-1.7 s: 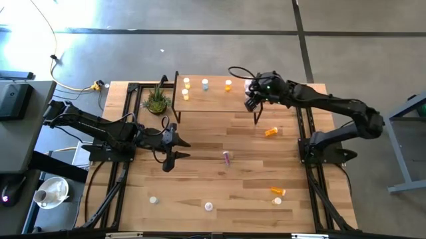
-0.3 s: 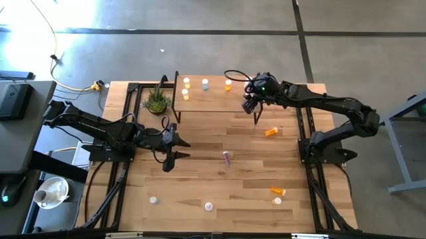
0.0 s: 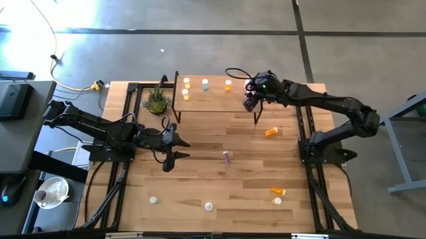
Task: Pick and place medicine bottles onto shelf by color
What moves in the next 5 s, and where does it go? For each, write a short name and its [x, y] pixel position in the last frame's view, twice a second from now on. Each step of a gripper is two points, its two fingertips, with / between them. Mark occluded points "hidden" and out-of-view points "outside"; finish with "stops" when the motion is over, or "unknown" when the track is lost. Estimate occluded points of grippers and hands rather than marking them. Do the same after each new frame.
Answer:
robot's left gripper: [190, 147]/[190, 155] [190, 147]/[189, 156] [183, 155]/[183, 163] [167, 174]/[165, 183] [152, 183]/[150, 192] [146, 188]/[144, 197] [148, 193]/[147, 202] [150, 194]/[149, 203] [153, 194]/[152, 202] stops

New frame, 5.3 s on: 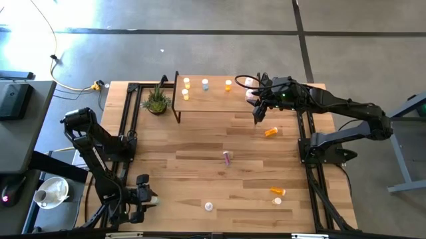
blue bottle with white cap: [154, 200] [154, 200] [162, 193] [178, 156] [191, 120] [193, 93] [202, 87] hidden hidden hidden hidden
robot's left gripper: [158, 196]/[157, 205] [158, 197]/[157, 204] [166, 190]/[165, 196] [183, 156]/[183, 162] [191, 113]/[192, 119] [195, 89]/[196, 94] [205, 89]/[206, 94] [204, 90]/[205, 94] [204, 92]/[206, 96] stops
robot's right gripper: [247, 101]/[251, 94] [247, 101]/[251, 94] [246, 104]/[250, 97] [249, 107]/[253, 100] stops

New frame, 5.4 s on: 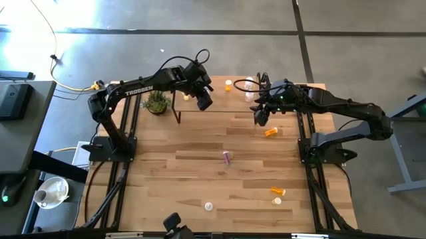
robot's left gripper: [206, 93]/[208, 96] [204, 92]/[207, 95] [204, 92]/[206, 95] [203, 91]/[207, 97] [205, 88]/[209, 94] [200, 85]/[204, 91] [192, 102]/[194, 110] [194, 128]/[194, 136] [194, 149]/[192, 157] stops
robot's right gripper: [250, 108]/[254, 102] [250, 108]/[254, 102] [250, 108]/[254, 102] [250, 108]/[254, 102] [250, 108]/[254, 102] [252, 110]/[256, 104] [259, 122]/[263, 116] [265, 146]/[269, 139] [274, 160]/[278, 154] [277, 177]/[281, 171] [274, 185]/[277, 179]

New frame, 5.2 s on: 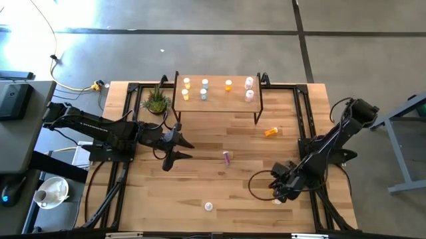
orange bottle with white cap: hidden hidden [278, 191] [278, 191] hidden [256, 172] [249, 166] [241, 158] [232, 150] [231, 151] [227, 152]
robot's left gripper: [194, 148]/[193, 157] [194, 148]/[193, 157] [194, 146]/[194, 154] [194, 145]/[194, 154] [194, 145]/[194, 154] [194, 146]/[194, 154] [196, 148]/[197, 155] [210, 153]/[210, 159] [221, 155]/[221, 159] [223, 153]/[223, 158] [223, 152]/[224, 156]
robot's right gripper: [273, 188]/[276, 182] [273, 192]/[276, 186] [275, 194]/[278, 187] [275, 194]/[278, 188] [274, 188]/[275, 186] [259, 176]/[260, 173] [238, 169]/[237, 165] [234, 158]/[232, 155] [232, 149]/[230, 148] [230, 150]/[228, 149] [225, 153]/[224, 153]

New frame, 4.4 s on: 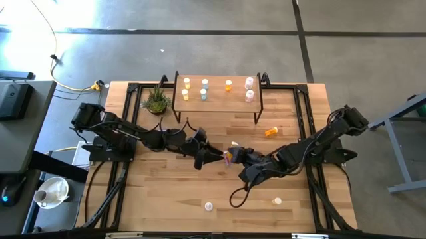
orange bottle with white cap: [232, 151] [228, 153] [225, 149] [224, 149] [224, 151] [224, 150] [223, 143] [223, 138] [222, 137] [222, 129] [221, 119]
robot's left gripper: [223, 154]/[223, 158] [223, 153]/[223, 157] [224, 151]/[224, 155] [224, 153]/[224, 157] [224, 155]/[224, 157] [224, 154]/[224, 156] [225, 145]/[224, 148] [224, 141]/[224, 143] [224, 142]/[223, 144] [223, 135]/[223, 137] [222, 126]/[222, 128]
robot's right gripper: [231, 149]/[229, 149] [226, 153]/[224, 153] [223, 149]/[221, 149] [222, 149]/[220, 149] [222, 151]/[220, 151] [222, 152]/[218, 151] [222, 143]/[219, 140] [222, 139]/[219, 136] [221, 140]/[217, 138] [222, 137]/[219, 136] [225, 133]/[221, 131]

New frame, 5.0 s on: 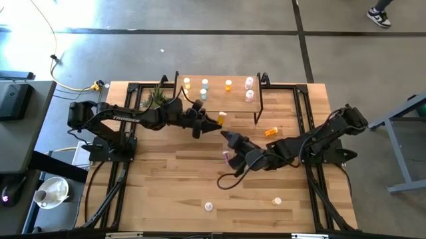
orange bottle with white cap: [221, 119] [217, 119] [205, 125] [202, 129] [202, 130] [202, 129] [202, 128] [202, 127] [202, 128] [207, 120] [220, 112]
robot's left gripper: [222, 126]/[222, 128] [217, 122]/[217, 126] [206, 127]/[206, 131] [201, 130]/[200, 134] [205, 133]/[204, 137] [205, 130]/[204, 134] [205, 130]/[204, 134] [205, 130]/[204, 134] [205, 129]/[204, 136] [204, 124]/[203, 135] [199, 123]/[199, 133]
robot's right gripper: [225, 133]/[221, 131] [224, 131]/[225, 125] [217, 128]/[220, 120] [203, 128]/[205, 119] [201, 129]/[202, 121] [201, 133]/[202, 125] [201, 131]/[202, 125] [201, 131]/[201, 126] [201, 131]/[202, 127] [206, 121]/[207, 116] [227, 93]/[230, 89]

